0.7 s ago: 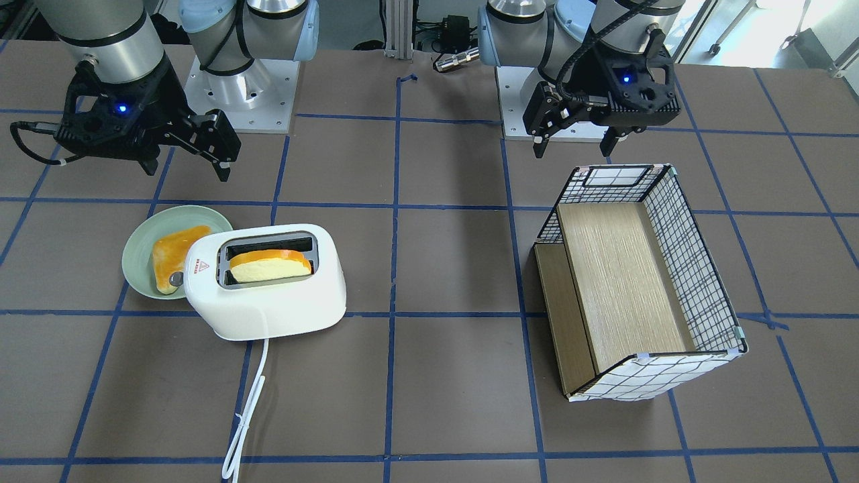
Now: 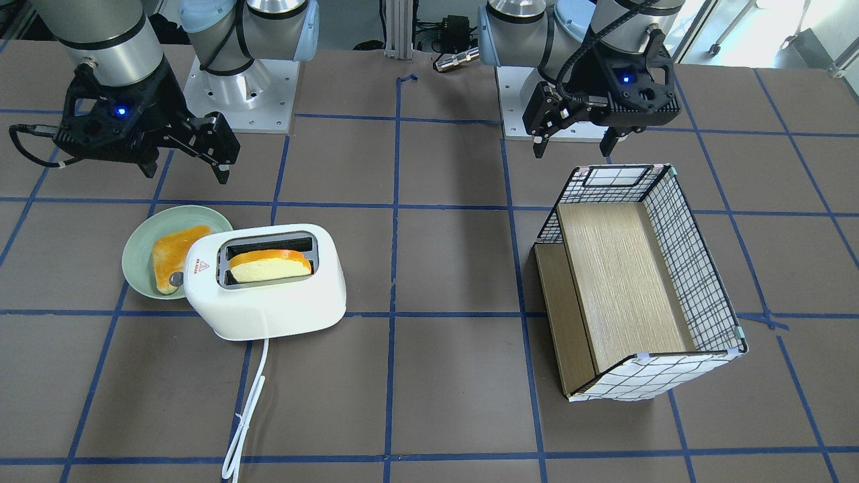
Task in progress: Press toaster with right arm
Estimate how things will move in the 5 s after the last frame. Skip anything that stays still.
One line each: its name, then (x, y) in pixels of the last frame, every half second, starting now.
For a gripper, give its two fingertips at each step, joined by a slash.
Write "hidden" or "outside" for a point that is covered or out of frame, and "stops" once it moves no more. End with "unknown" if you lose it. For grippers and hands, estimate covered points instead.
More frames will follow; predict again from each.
robot's right gripper: (223, 180)/(157, 174) (221, 181)/(155, 174) (219, 181)/(153, 174) (217, 182)/(151, 176) (210, 190)/(147, 184) (178, 195)/(144, 193) (127, 202)/(127, 202) (138, 229)/(138, 229) (162, 244)/(161, 244) (170, 252)/(170, 252) (176, 261)/(176, 261)

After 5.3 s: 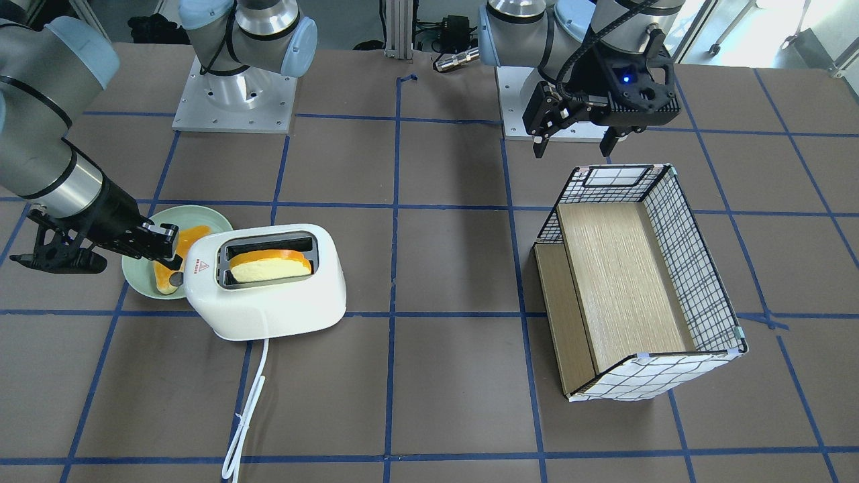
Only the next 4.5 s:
robot's right gripper: (179, 265)/(178, 265) (181, 270)/(181, 270) (184, 274)/(184, 274) (185, 278)/(185, 278) (189, 280)/(189, 280) (185, 279)/(185, 279) (184, 273)/(167, 273) (166, 236)/(114, 234) (160, 208)/(98, 206) (219, 196)/(153, 192)

